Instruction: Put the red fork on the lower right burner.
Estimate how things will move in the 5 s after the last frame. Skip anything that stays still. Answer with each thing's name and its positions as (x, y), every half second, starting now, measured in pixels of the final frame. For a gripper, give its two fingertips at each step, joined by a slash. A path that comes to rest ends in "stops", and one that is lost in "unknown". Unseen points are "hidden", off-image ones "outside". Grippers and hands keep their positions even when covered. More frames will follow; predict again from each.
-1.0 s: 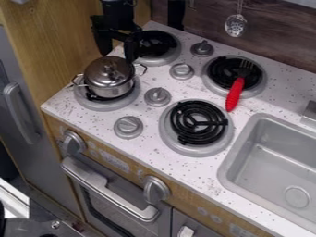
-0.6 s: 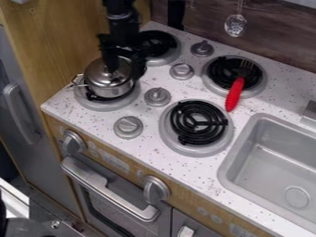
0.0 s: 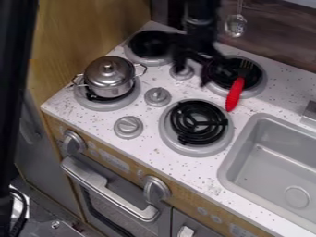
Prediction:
red-handled fork: (238, 86) (238, 86) (239, 86) (240, 87) (241, 88) (238, 86) (213, 69) (194, 91) (189, 107) (189, 112) (189, 111)
black robot gripper: (178, 73)/(203, 87) (200, 95)/(229, 106) (207, 101)/(236, 110) (217, 104)/(242, 112) (223, 108)/(242, 114) (222, 107)/(237, 113) (197, 91)/(211, 97) (179, 114)/(193, 121) (173, 127)/(188, 136) (170, 122)/(199, 134) (178, 100)/(208, 113)

